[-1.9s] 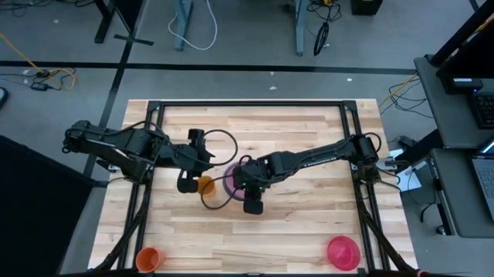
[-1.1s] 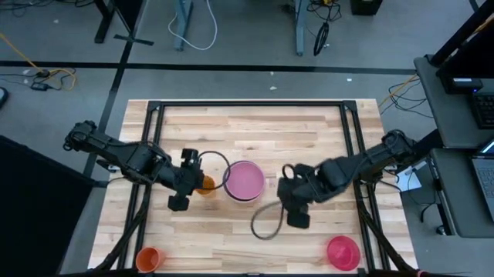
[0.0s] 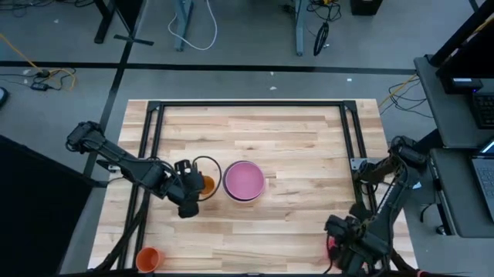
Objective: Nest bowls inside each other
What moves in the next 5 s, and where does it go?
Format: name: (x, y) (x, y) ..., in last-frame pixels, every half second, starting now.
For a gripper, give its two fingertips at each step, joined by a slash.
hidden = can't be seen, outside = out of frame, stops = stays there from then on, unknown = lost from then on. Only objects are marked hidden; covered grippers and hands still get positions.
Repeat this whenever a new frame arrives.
bright pink bowl: (343, 253) (343, 253) (343, 253) (342, 255) (335, 252) (329, 250) (314, 241) (284, 210) (259, 184) (253, 184) (248, 182)
robot's left gripper: (200, 185)/(201, 192) (199, 185)/(200, 192) (199, 185)/(200, 192) (200, 182)/(201, 189) (200, 181)/(201, 188) (198, 190)/(198, 197) (201, 191)/(200, 198) (203, 190)/(202, 196) (200, 187)/(199, 194) (178, 198)/(177, 205) (160, 218)/(158, 226)
robot's right gripper: (342, 237)/(346, 229) (351, 245)/(354, 238) (346, 248)/(349, 241) (346, 242)/(346, 242) (339, 239)/(339, 239) (331, 237)/(331, 237) (319, 229)/(319, 229) (286, 194)/(286, 194) (260, 167)/(260, 167) (251, 168)/(251, 168) (245, 167)/(245, 165)

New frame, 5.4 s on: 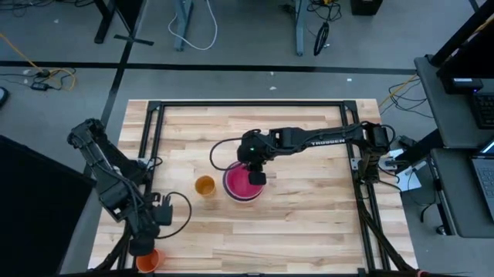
orange cup: (150, 259) (150, 259) (150, 259) (152, 254) (159, 242) (165, 229) (174, 211) (184, 188) (193, 179) (199, 181) (204, 182)
robot's left gripper: (157, 229)/(155, 237) (149, 247)/(147, 252) (153, 248)/(152, 253) (155, 247)/(154, 252) (159, 245)/(159, 246) (159, 223)/(159, 223) (181, 195)/(181, 195) (193, 173)/(193, 173) (198, 169)/(198, 169) (203, 172)/(203, 172) (208, 172)/(208, 172)
robot's right gripper: (242, 168)/(242, 163) (242, 173)/(242, 167) (242, 175)/(241, 169) (242, 177)/(241, 171) (244, 196)/(242, 190) (254, 218)/(252, 211) (262, 222)/(261, 215) (264, 229)/(263, 222) (267, 234)/(266, 228) stops

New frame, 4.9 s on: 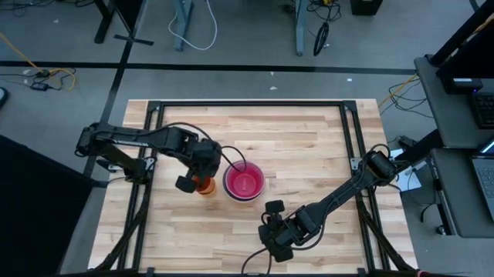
robot's left gripper: (207, 172)/(207, 172) (210, 171)/(210, 172) (204, 171)/(203, 172) (188, 178)/(187, 179) (180, 182)/(179, 184) (181, 187)/(181, 188) (182, 170)/(181, 171) (185, 158)/(185, 159) (191, 164)/(191, 164) (194, 169)/(194, 169) (198, 171)/(198, 171)
robot's right gripper: (268, 235)/(267, 228) (269, 234)/(268, 227) (271, 232)/(270, 226) (278, 221)/(278, 217) (295, 200)/(295, 200) (319, 199)/(319, 199) (312, 197)/(312, 197) (306, 183)/(306, 183) (304, 170)/(304, 170) (301, 167)/(301, 167) (300, 168)/(300, 168)

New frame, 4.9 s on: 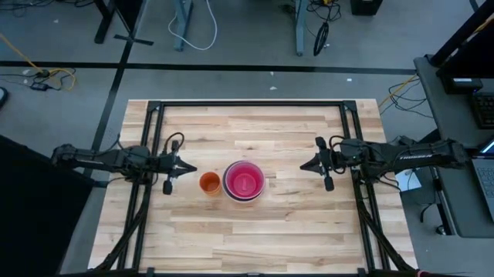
robot's right gripper: (300, 168)/(300, 168) (300, 164)/(300, 164) (300, 160)/(300, 160) (305, 158)/(305, 158) (310, 160)/(310, 160) (309, 164)/(309, 164) (308, 167)/(308, 167) stops

